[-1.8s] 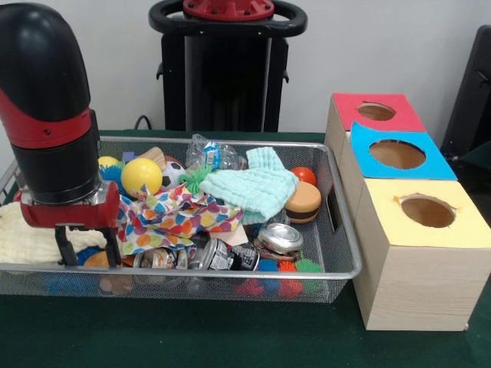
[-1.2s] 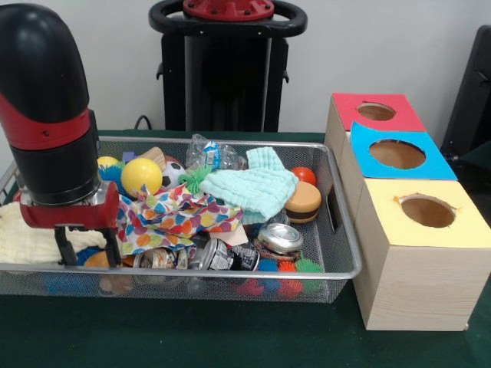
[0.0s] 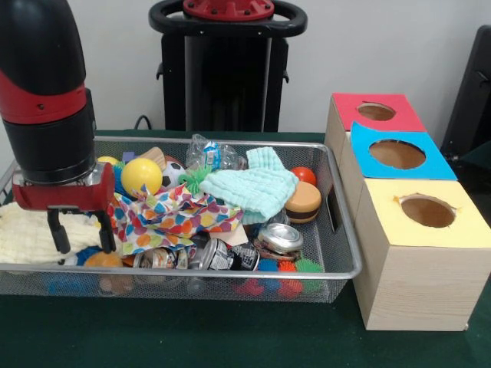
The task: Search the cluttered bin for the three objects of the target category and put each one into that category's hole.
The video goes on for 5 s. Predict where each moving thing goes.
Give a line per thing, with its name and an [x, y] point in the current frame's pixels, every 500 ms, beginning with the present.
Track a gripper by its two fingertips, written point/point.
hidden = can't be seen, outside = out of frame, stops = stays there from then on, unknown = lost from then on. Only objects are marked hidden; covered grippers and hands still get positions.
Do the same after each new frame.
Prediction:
gripper: [101, 252]/[67, 253] [99, 250]/[65, 251] [99, 251]/[65, 251] [96, 261]/[62, 262] [98, 270]/[64, 270] [102, 267]/[68, 267] [118, 252]/[86, 253] [120, 248]/[88, 248] [112, 246]/[80, 247] [113, 247]/[82, 248] [113, 254]/[82, 254]

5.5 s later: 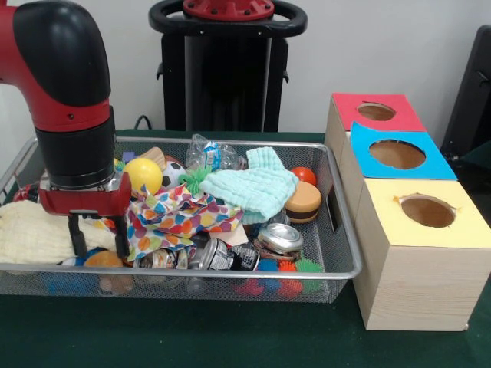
gripper: [116, 256]/[84, 256] [116, 256]/[84, 256] [116, 256]/[84, 257] [118, 258]/[87, 258] [120, 261]/[89, 261] [119, 262]/[88, 262] [119, 262]/[88, 262] [118, 262]/[89, 262] [104, 262]/[104, 262] stops

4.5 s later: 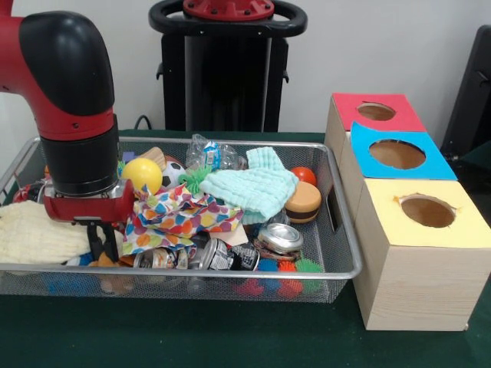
brown plush animal: [111, 273] [111, 273] [111, 273] [109, 270] [105, 263] [92, 248] [84, 240] [96, 234] [94, 230] [94, 227] [95, 216]
gripper: [104, 262]/[104, 262] [104, 262]/[104, 262] [102, 261]/[102, 261] [100, 260]/[100, 260] [93, 250]/[93, 250] [77, 234]/[77, 234] [72, 225]/[72, 225] [85, 218]/[85, 218] [81, 215]/[81, 215] [81, 214]/[81, 214] [82, 198]/[82, 198]

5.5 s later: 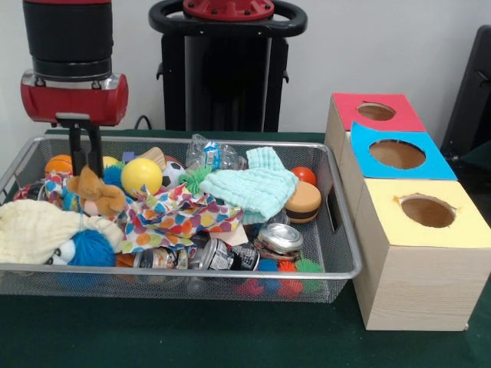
brown plush animal: [97, 194] [95, 184] [93, 175] [91, 167] [91, 183] [80, 203] [76, 208] [74, 205] [68, 197] [69, 192] [70, 190]
blue yarn toy with eyes: [84, 255] [84, 249] [83, 244] [82, 240] [88, 240] [88, 250] [87, 254] [86, 253] [84, 252] stops
gripper: [84, 177]/[84, 177] [82, 168]/[82, 168] [78, 157]/[78, 157] [76, 150]/[76, 150] [78, 162]/[78, 162] [65, 191]/[65, 191] [62, 193]/[62, 193] [60, 190]/[60, 190] [53, 181]/[53, 181] [55, 175]/[55, 175] [57, 175]/[57, 175]

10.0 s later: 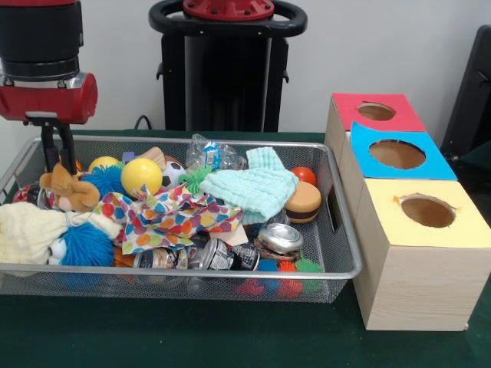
brown plush animal: [71, 190] [75, 179] [90, 198] [87, 202] [83, 201] [83, 201] [83, 201] [82, 200] [110, 247] [116, 261] [116, 261]
blue yarn toy with eyes: [83, 251] [84, 245] [87, 248] [89, 251] [88, 251] [87, 251] [87, 251] [87, 251] [84, 265] stops
cream cloth: [36, 234] [38, 228] [38, 231] [38, 235] [38, 235] [38, 235] [38, 235] [38, 235] [43, 238] stops
gripper: [57, 175]/[57, 175] [62, 163]/[62, 163] [75, 182]/[75, 182] [74, 188]/[74, 188] [70, 187]/[70, 187] [71, 187]/[71, 187] [70, 187]/[70, 187] [69, 186]/[69, 186] [85, 185]/[53, 186] [79, 186]/[47, 186] [78, 187]/[45, 187]

